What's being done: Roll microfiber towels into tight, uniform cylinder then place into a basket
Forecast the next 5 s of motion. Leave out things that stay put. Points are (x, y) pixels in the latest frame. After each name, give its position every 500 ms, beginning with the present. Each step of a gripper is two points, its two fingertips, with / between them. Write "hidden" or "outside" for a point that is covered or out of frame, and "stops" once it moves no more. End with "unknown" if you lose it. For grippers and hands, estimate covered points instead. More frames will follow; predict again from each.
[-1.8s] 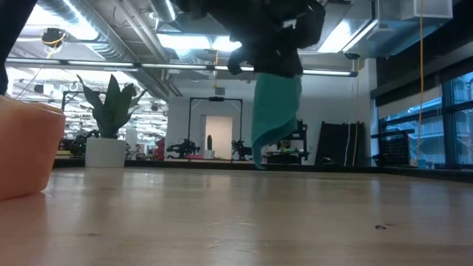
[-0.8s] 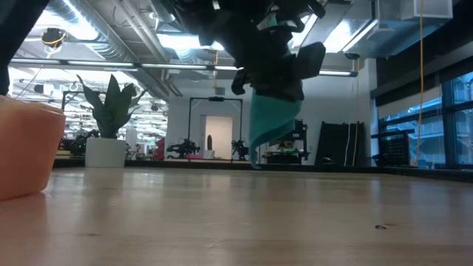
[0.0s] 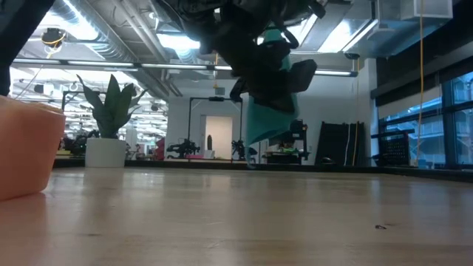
teal microfiber towel: (272, 96) (270, 97) (269, 99) (261, 95) (256, 91) (253, 94) (245, 102) (234, 113) (223, 124) (213, 137) (207, 149)
robot's left gripper: (291, 110)/(292, 110) (270, 89)/(270, 89) (228, 53)/(228, 53) (200, 39)/(200, 39) (196, 40)/(196, 40) (197, 41)/(197, 41) (193, 47)/(193, 47) (170, 54)/(170, 54) (127, 71)/(127, 71) (95, 100)/(95, 100) (114, 121)/(114, 121)
robot's right gripper: (276, 23)/(276, 23) (285, 31)/(286, 32) (296, 36)/(297, 36) (306, 31)/(306, 32) (304, 32)/(304, 32) (300, 32)/(300, 32) (291, 55)/(291, 55) (297, 79)/(297, 79) (317, 97)/(317, 97) (311, 110)/(311, 110) (288, 133)/(288, 133)

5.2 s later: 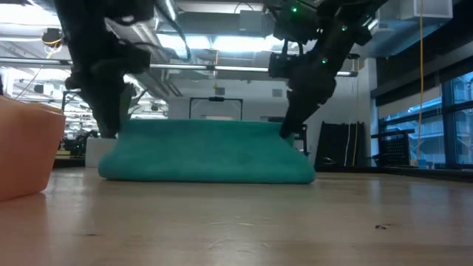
teal microfiber towel: (207, 153) (206, 155) (203, 160) (203, 173) (203, 173) (202, 172) (201, 172) (197, 172) (195, 172) (190, 174) (190, 174)
robot's left gripper: (115, 129)/(115, 129) (122, 140)/(122, 140) (125, 139)/(126, 140) (127, 141)/(131, 142) (129, 151)/(131, 152) (124, 173)/(125, 174) (123, 175)/(123, 174) (146, 141)/(146, 137) (132, 162)/(133, 163) (122, 176)/(122, 176) (135, 180)/(134, 179)
robot's right gripper: (283, 135)/(283, 135) (275, 135)/(275, 135) (272, 136)/(273, 136) (268, 131)/(268, 134) (281, 175)/(282, 178) (277, 178)/(280, 180) (271, 174)/(278, 174) (241, 132)/(248, 142) (195, 110)/(197, 119) (202, 167)/(206, 171) (214, 170)/(220, 173)

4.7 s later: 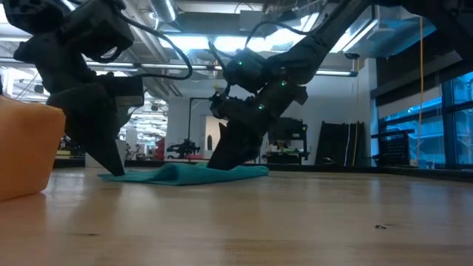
teal microfiber towel: (188, 174) (191, 174) (194, 174) (194, 174) (194, 174) (193, 174) (191, 174) (191, 172) (189, 167) (186, 161) (186, 162)
robot's left gripper: (122, 175)/(121, 174) (151, 180)/(151, 178) (162, 145)/(162, 143) (158, 112)/(157, 108) (156, 115)/(155, 111) (155, 116)/(154, 112) (145, 124)/(142, 122) (131, 126)/(127, 125) (134, 125)/(130, 125) (133, 142)/(131, 142) (136, 143)/(135, 141)
robot's right gripper: (209, 170)/(214, 174) (215, 166)/(220, 169) (228, 123)/(226, 127) (240, 148)/(231, 144) (240, 174)/(228, 167) (239, 187)/(230, 180) (229, 181)/(229, 181) (225, 171)/(225, 171) (210, 152)/(210, 152) (199, 140)/(199, 141) (198, 142)/(199, 142)

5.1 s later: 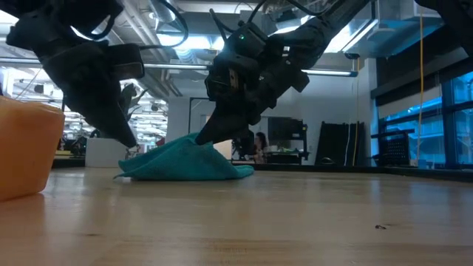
robot's left gripper: (134, 145)/(134, 142) (132, 145)/(131, 144) (133, 146)/(131, 143) (151, 143)/(151, 142) (150, 157)/(149, 156) (141, 172)/(139, 171) (136, 170)/(136, 170) (138, 144)/(138, 144) (139, 158)/(139, 158) (151, 164)/(151, 164) (157, 165)/(157, 165)
robot's right gripper: (198, 142)/(198, 142) (198, 141)/(198, 142) (196, 140)/(196, 140) (194, 138)/(194, 138) (193, 137)/(193, 138) (193, 137)/(193, 137) (200, 136)/(200, 136) (219, 157)/(219, 158) (223, 169)/(223, 170) (232, 162)/(232, 162) (232, 163)/(232, 163)

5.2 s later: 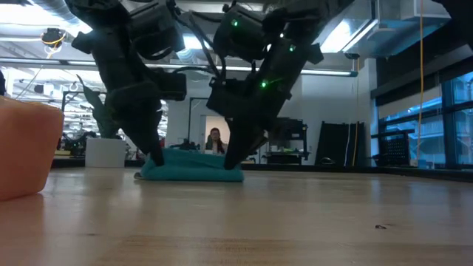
robot's left gripper: (158, 165)/(158, 165) (156, 167)/(156, 167) (156, 167)/(156, 167) (154, 157)/(155, 156) (156, 121)/(155, 119) (161, 165)/(160, 166) (157, 179)/(155, 180) (156, 180)/(154, 181) (155, 180)/(154, 181) (155, 180)/(154, 181) (156, 170)/(154, 171)
robot's right gripper: (231, 168)/(231, 168) (228, 172)/(230, 172) (227, 172)/(232, 172) (228, 173)/(235, 173) (228, 173)/(235, 172) (228, 173)/(235, 172) (233, 156)/(239, 156) (226, 142)/(225, 141) (223, 169)/(222, 164) (232, 180)/(231, 176) (229, 178)/(229, 178)

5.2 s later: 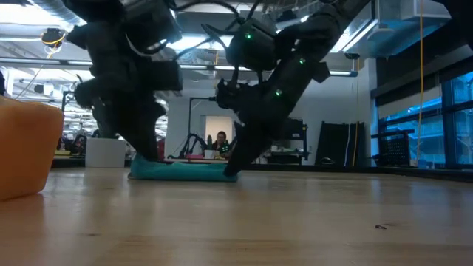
teal microfiber towel: (184, 171) (186, 168) (188, 166) (190, 165) (189, 164) (189, 163) (188, 162) (190, 160) (201, 163) (214, 166) (214, 169)
robot's left gripper: (155, 159)/(153, 159) (149, 155)/(146, 157) (149, 155)/(147, 156) (153, 151)/(151, 153) (156, 156)/(155, 158) (154, 168)/(154, 168) (141, 148)/(141, 148) (148, 142)/(148, 142) (160, 158)/(160, 158) (180, 154)/(180, 154) (183, 162)/(183, 162)
robot's right gripper: (227, 175)/(227, 175) (220, 158)/(220, 158) (223, 151)/(223, 151) (223, 150)/(223, 150) (222, 150)/(222, 150) (222, 149)/(222, 149) (221, 147)/(221, 147) (228, 148)/(228, 148) (238, 155)/(238, 156) (247, 162)/(247, 162) (246, 170)/(247, 170)

